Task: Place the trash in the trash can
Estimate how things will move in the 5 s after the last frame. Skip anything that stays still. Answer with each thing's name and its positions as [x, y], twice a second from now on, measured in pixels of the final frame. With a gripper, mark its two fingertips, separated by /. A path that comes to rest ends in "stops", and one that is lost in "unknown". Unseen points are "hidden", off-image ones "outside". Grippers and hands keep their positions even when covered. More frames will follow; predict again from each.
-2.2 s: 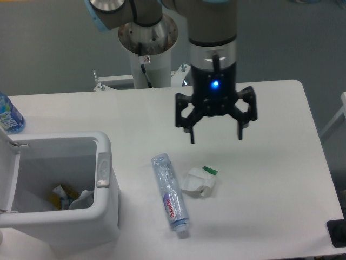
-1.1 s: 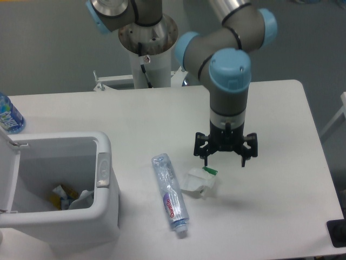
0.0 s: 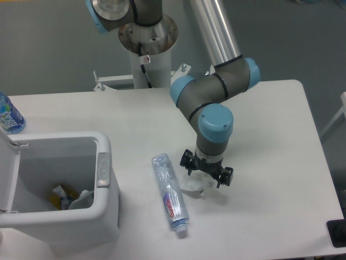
crumpled white wrapper: [200, 181] [211, 184] [223, 187] [178, 179] [134, 181] [93, 190] [66, 197] stops
gripper: [217, 185]/[191, 173] [207, 183]/[203, 181] [230, 185]/[230, 185] [210, 178]/[210, 178] [111, 158]/[111, 158] [82, 154]/[37, 144] [119, 157]/[73, 152] [205, 197]/[171, 203] [220, 222]/[191, 231] [209, 228]/[180, 237] [198, 227]/[168, 235]

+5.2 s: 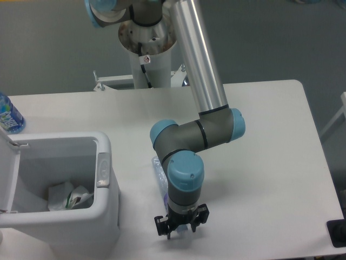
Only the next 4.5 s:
clear plastic bottle: [170, 194] [170, 194] [170, 194] [177, 194] [200, 188] [184, 180] [107, 169] [60, 174] [60, 186] [60, 198]
gripper: [192, 229]/[169, 235] [191, 230]/[171, 236] [189, 231]/[177, 235] [191, 234]/[182, 236] [226, 227]/[215, 230] [223, 218]/[207, 222] [110, 198]/[90, 199] [49, 209]/[29, 209] [51, 227]/[24, 226] [110, 211]/[51, 211]

